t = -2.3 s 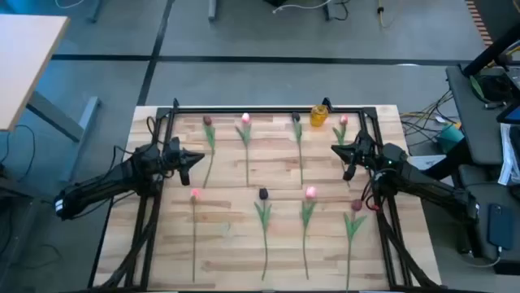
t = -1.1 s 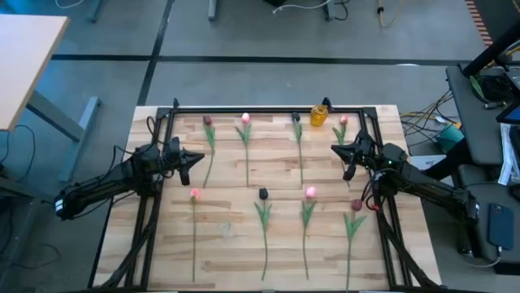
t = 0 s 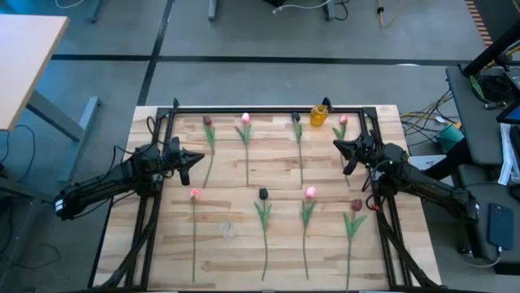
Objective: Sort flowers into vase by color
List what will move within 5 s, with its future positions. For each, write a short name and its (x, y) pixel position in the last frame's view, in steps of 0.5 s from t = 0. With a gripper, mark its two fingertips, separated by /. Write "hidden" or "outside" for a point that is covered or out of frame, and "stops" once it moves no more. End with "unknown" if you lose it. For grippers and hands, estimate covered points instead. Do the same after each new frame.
pale pink tulip: (342, 145) (342, 145) (342, 145) (342, 145) (342, 145) (342, 144) (342, 142) (342, 140) (339, 120) (334, 88) (330, 71)
robot's right gripper: (331, 143)/(332, 143) (338, 139)/(338, 139) (334, 138)/(334, 138) (336, 139)/(336, 139) (337, 141)/(344, 140) (339, 140)/(345, 139) (339, 141)/(343, 141) (339, 138)/(339, 138) (337, 110)/(337, 110) (337, 66)/(337, 66) (326, 65)/(326, 65)

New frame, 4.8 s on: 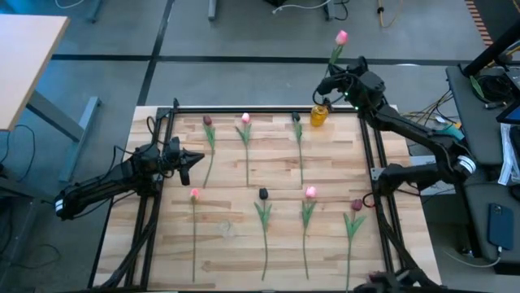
pale pink tulip: (331, 68) (329, 75) (326, 81) (323, 87) (318, 88) stops
robot's left gripper: (204, 156)/(204, 156) (204, 156)/(204, 156) (204, 156)/(204, 156) (204, 156)/(204, 156) (204, 156)/(204, 156) (203, 148)/(203, 148) (206, 146)/(206, 146) (208, 150)/(208, 150) (204, 136)/(208, 136) (207, 139)/(215, 140) (211, 136)/(219, 137)
robot's right gripper: (328, 64)/(328, 64) (323, 69)/(323, 69) (321, 78)/(321, 78) (322, 87)/(322, 87) (321, 92)/(327, 90) (322, 88)/(326, 87) (322, 96)/(322, 96) (311, 100)/(311, 100) (311, 105)/(311, 104) stops

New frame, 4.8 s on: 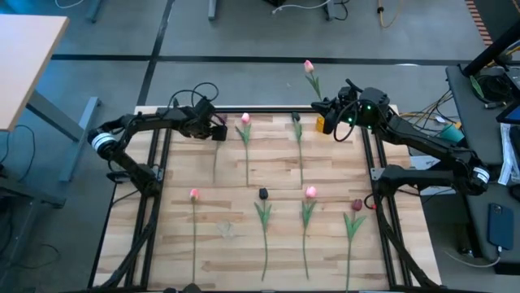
dark purple tulip: (218, 143) (221, 145) (223, 145) (223, 139) (226, 138) (222, 173) (222, 181) (226, 188) (232, 190) (232, 194) (228, 195)
robot's left gripper: (210, 136)/(218, 137) (216, 137)/(224, 138) (221, 142)/(228, 143) (226, 134)/(226, 134) (229, 132)/(229, 132) (224, 167)/(224, 167) (222, 177)/(222, 177) (229, 184)/(229, 184) (235, 184)/(235, 184) (234, 190)/(234, 191) (232, 196)/(233, 199)

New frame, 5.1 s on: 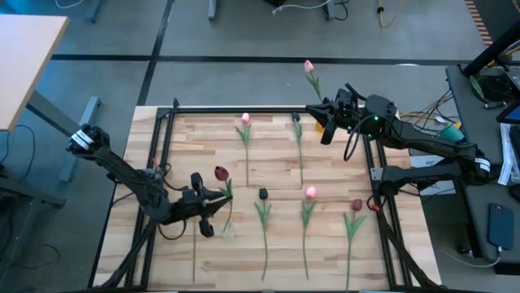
robot's left gripper: (230, 194)/(231, 198) (225, 197)/(226, 204) (216, 196)/(219, 207) (197, 177)/(200, 185) (200, 151)/(201, 151) (228, 149)/(228, 149) (218, 135)/(218, 135) (223, 138)/(223, 138) (218, 129)/(218, 129) stops
robot's right gripper: (305, 108)/(305, 108) (305, 108)/(305, 108) (305, 108)/(305, 108) (305, 108)/(305, 108) (305, 120)/(305, 119) (310, 121)/(310, 121) (308, 142)/(308, 142) (307, 200)/(309, 200) (301, 215)/(311, 214) (298, 222)/(305, 221) (292, 186)/(292, 186)

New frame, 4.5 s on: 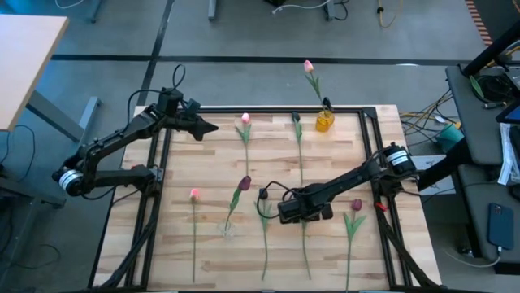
bright pink tulip: (305, 224) (299, 223) (293, 222) (293, 222) (293, 222) (300, 169) (313, 122) (331, 81) (328, 85) (324, 91) (322, 89)
robot's left gripper: (218, 128)/(218, 128) (218, 127)/(218, 127) (217, 124)/(217, 124) (218, 127)/(218, 127) (217, 127)/(217, 127) (217, 126)/(217, 126) (217, 122)/(217, 122) stops
robot's right gripper: (298, 222)/(305, 221) (292, 186)/(292, 186) (297, 180)/(297, 180) (291, 215)/(299, 214) (293, 217)/(299, 217) (293, 184)/(293, 184) (326, 93)/(327, 93) (330, 73)/(330, 73) (326, 79)/(326, 79) (321, 89)/(324, 88) (322, 92)/(331, 88)

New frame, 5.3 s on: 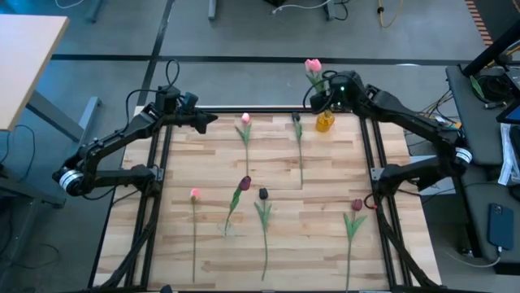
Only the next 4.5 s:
dark purple tulip: (236, 199) (236, 199) (236, 199) (236, 199) (236, 199) (236, 199) (236, 199) (236, 199) (234, 199) (224, 198)
black tulip: (299, 144) (299, 144) (299, 144) (293, 144) (280, 143) (266, 142) (234, 185) (211, 201) (203, 206) (203, 207)
robot's left gripper: (217, 118)/(217, 118) (217, 118)/(217, 118) (217, 119)/(217, 119) (217, 119)/(217, 119) (217, 119)/(217, 119) (216, 125)/(216, 125) (211, 127)/(211, 127) (208, 124)/(208, 124) stops
robot's right gripper: (316, 95)/(325, 92) (298, 131)/(305, 129) (291, 140)/(301, 139) (295, 141)/(302, 140) (287, 130)/(287, 130) (264, 147)/(264, 147) (233, 189)/(233, 189) (203, 200)/(204, 200) (201, 202)/(201, 201) (205, 204)/(205, 204)

